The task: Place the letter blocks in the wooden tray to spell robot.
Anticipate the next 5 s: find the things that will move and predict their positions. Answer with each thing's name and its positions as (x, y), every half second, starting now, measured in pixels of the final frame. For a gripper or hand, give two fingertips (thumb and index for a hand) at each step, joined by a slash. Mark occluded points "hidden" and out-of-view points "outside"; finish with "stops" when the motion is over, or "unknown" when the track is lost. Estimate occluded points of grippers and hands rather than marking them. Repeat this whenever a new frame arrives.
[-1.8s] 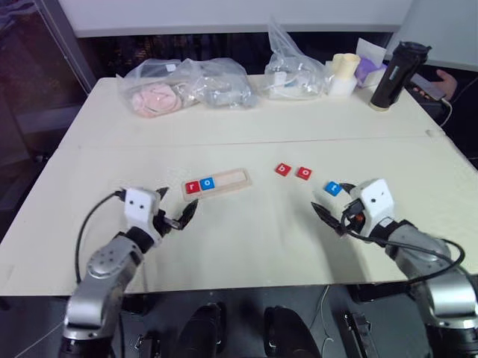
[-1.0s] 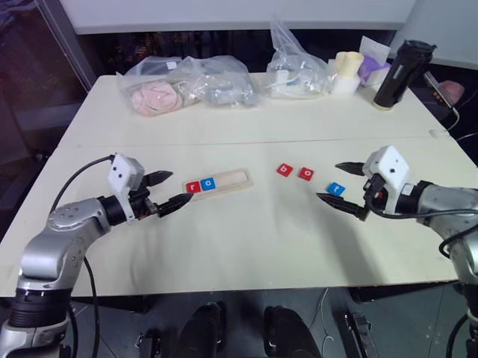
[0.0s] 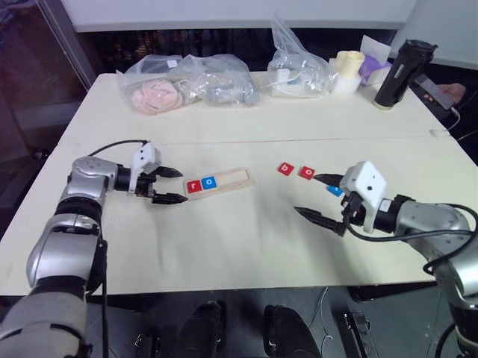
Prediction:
wooden tray: (219, 183) (219, 183) (220, 183) (220, 182) (224, 186) (236, 198) (253, 210) (266, 221) (272, 226) (271, 227) (267, 227)
red r block: (194, 186) (195, 186) (195, 185) (196, 184) (200, 187) (210, 196) (227, 204) (239, 217) (246, 223) (245, 225) (240, 225)
blue o block: (208, 183) (209, 182) (210, 181) (210, 180) (214, 184) (226, 195) (243, 205) (256, 217) (263, 223) (262, 224) (257, 224)
left gripper: (183, 175)/(188, 199) (188, 174)/(195, 198) (192, 175)/(201, 197) (193, 175)/(202, 197) (198, 179)/(206, 200) (211, 188)/(214, 210) (229, 195)/(229, 220) (240, 207)/(243, 233) (246, 213)/(250, 240) (241, 213)/(248, 242) (223, 205)/(233, 233)
right gripper: (313, 177)/(294, 207) (315, 181)/(294, 212) (316, 185)/(295, 215) (317, 186)/(295, 216) (317, 185)/(295, 215) (315, 184)/(294, 215) (313, 185)/(291, 216) (313, 189)/(292, 219) (314, 191)/(293, 220) (313, 192)/(292, 222) (311, 187)/(288, 214)
human hand: (438, 87)/(429, 99) (443, 83)/(423, 99) (442, 85)/(420, 99) (438, 87)/(420, 99) (437, 87)/(420, 100) (440, 91)/(424, 102) (444, 90)/(428, 103) (444, 90)/(428, 103) (444, 89)/(427, 103) (441, 87)/(424, 102) (432, 83)/(416, 98)

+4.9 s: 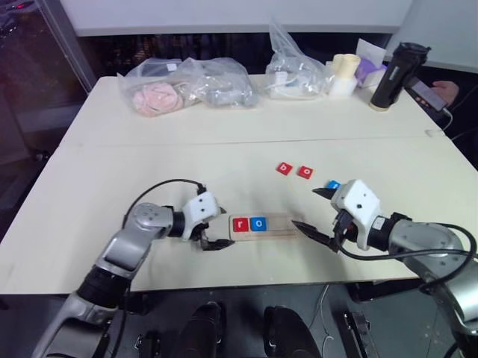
red b block: (284, 169) (283, 169) (281, 169) hidden hidden hidden (320, 169) (329, 200) (325, 216) stops
smartphone with cable: (426, 95) (426, 93) (424, 92) (421, 91) (419, 90) (416, 89) (418, 89) (420, 87) stops
left gripper: (227, 213)/(235, 242) (205, 173)/(222, 199) (191, 152)/(213, 173) (192, 152)/(214, 172) (192, 153)/(215, 172) (197, 159)/(219, 179) (202, 171)/(223, 195) (204, 193)/(214, 225) (207, 204)/(210, 242) (210, 206)/(212, 244) (212, 203)/(214, 243)
right gripper: (312, 190)/(291, 220) (304, 175)/(274, 189) (297, 166)/(263, 171) (292, 167)/(264, 167) (288, 168)/(265, 163) (296, 168)/(283, 165) (326, 168)/(311, 171) (334, 197)/(320, 205) (326, 204)/(311, 221) (323, 197)/(311, 227) (322, 205)/(320, 234)
human hand: (432, 83)/(416, 98) (432, 85)/(416, 98) (430, 85)/(415, 96) (426, 83)/(412, 95) (423, 81)/(410, 94) (420, 82)/(407, 94) (424, 84)/(410, 93) (427, 81)/(412, 92) stops

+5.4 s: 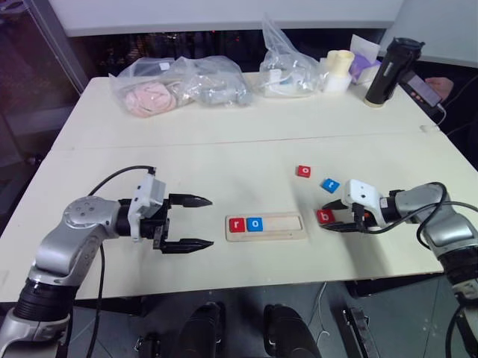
red b block: (325, 216) (303, 218) (278, 221) (272, 222) (270, 223) stops
red o block: (303, 171) (303, 171) (303, 171) (303, 171) (303, 171) (303, 171) (300, 170) (299, 169) (316, 169) (334, 189) (335, 221)
right gripper: (322, 208)/(320, 226) (302, 211)/(301, 226) (276, 213)/(276, 230) (270, 212)/(271, 233) (272, 196)/(271, 229) (294, 153)/(276, 178) (310, 163)/(283, 174) (310, 167)/(287, 172) (322, 168)/(307, 173) (339, 189)/(326, 195) (338, 209)/(322, 224)

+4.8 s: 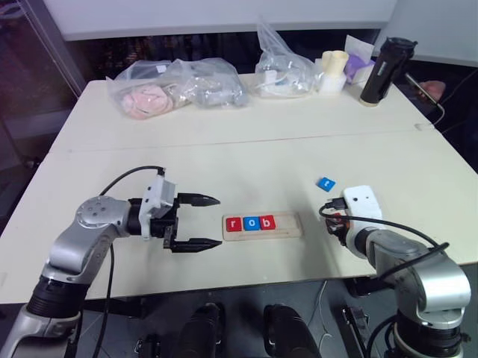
red o block: (335, 219) (335, 224) (336, 225) (340, 226) (331, 218) (294, 223) (293, 224) (293, 225) (292, 225) (291, 222) (290, 219)
blue t block: (326, 184) (330, 186) (331, 186) (335, 187) (333, 186) (335, 186) (335, 186) (335, 186) (335, 186) hidden hidden
smartphone with cable: (418, 87) (423, 89) (425, 88) (431, 92) stops
right gripper: (341, 219)/(327, 225) (335, 195)/(314, 223) (323, 206)/(323, 239) (332, 211)/(332, 243) (327, 210)/(326, 226) (290, 215)/(291, 232) (287, 212)/(289, 235) (285, 208)/(287, 238) (283, 204)/(287, 236) (287, 199)/(289, 231) (291, 195)/(292, 228)
human hand: (421, 84)/(418, 95) (431, 77)/(415, 95) (429, 80)/(416, 93) (435, 85)/(423, 95) (431, 81)/(420, 95) (433, 81)/(421, 95) (433, 81)/(421, 95) (432, 81)/(421, 95) (432, 81)/(420, 96) (433, 84)/(420, 96) (433, 85)/(420, 96)

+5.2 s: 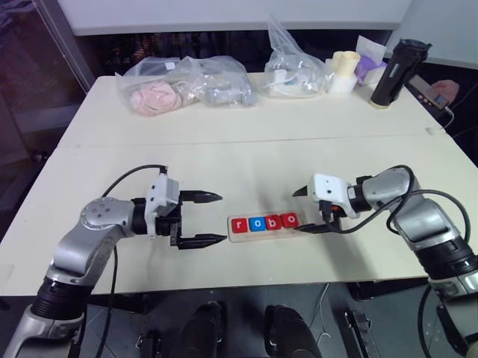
wooden tray: (268, 226) (267, 226) (267, 226) (266, 226) (264, 226) (262, 226) stops
red r block: (239, 225) (238, 225) (238, 225) (237, 225) (235, 225) (233, 225) stops
blue o block: (257, 224) (256, 224) (256, 224) (253, 224) (249, 224) (247, 223) stops
red b block: (273, 222) (272, 222) (272, 222) (268, 222) (264, 222) (262, 222) stops
red o block: (290, 219) (287, 220) (287, 220) (282, 221) (278, 221) stops
smartphone with cable: (429, 92) (426, 92) (427, 92) (426, 92) (425, 92) (422, 89) (417, 87) stops
right gripper: (292, 195)/(294, 228) (301, 189)/(300, 219) (298, 189)/(297, 219) (307, 173)/(300, 203) (322, 152)/(308, 180) (336, 161)/(310, 171) (344, 176)/(310, 169) (336, 188)/(302, 179) (333, 188)/(315, 180) (332, 186)/(317, 179) (332, 195)/(317, 196)
human hand: (432, 85)/(420, 96) (429, 82)/(418, 95) (432, 86)/(419, 97) (431, 84)/(418, 97) (430, 84)/(417, 96) (427, 82)/(413, 94) (422, 81)/(409, 92) stops

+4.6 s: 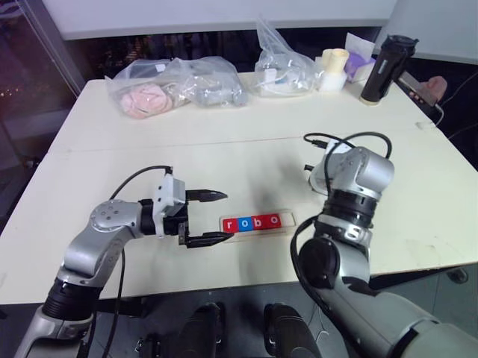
blue o block: (245, 223) (246, 224) (247, 225) (248, 225) (250, 226) stops
red b block: (259, 222) (260, 222) (261, 223) (262, 224) (264, 224) stops
red o block: (273, 220) (274, 220) (275, 221) (277, 222) (279, 222) stops
blue t block: hidden (323, 204) (329, 212) (332, 220) (331, 227) (334, 230) (333, 229) (331, 226) (327, 223) (316, 222) (304, 220)
smartphone with cable: (417, 89) (418, 89) (417, 89) (418, 90) (422, 91) (429, 92) stops
right gripper: (333, 183)/(317, 177) (332, 197)/(317, 200) (335, 210)/(322, 217) (341, 214)/(321, 222) (340, 204)/(312, 217) (323, 177)/(314, 210) (328, 200)/(326, 231) (331, 214)/(331, 239) (328, 216)/(327, 232) (316, 214)/(316, 230) (304, 213)/(305, 229)
human hand: (423, 83)/(412, 92) (423, 83)/(412, 94) (423, 84)/(411, 94) (425, 84)/(412, 94) (428, 84)/(415, 95) (432, 82)/(422, 95) (430, 85)/(420, 95) stops

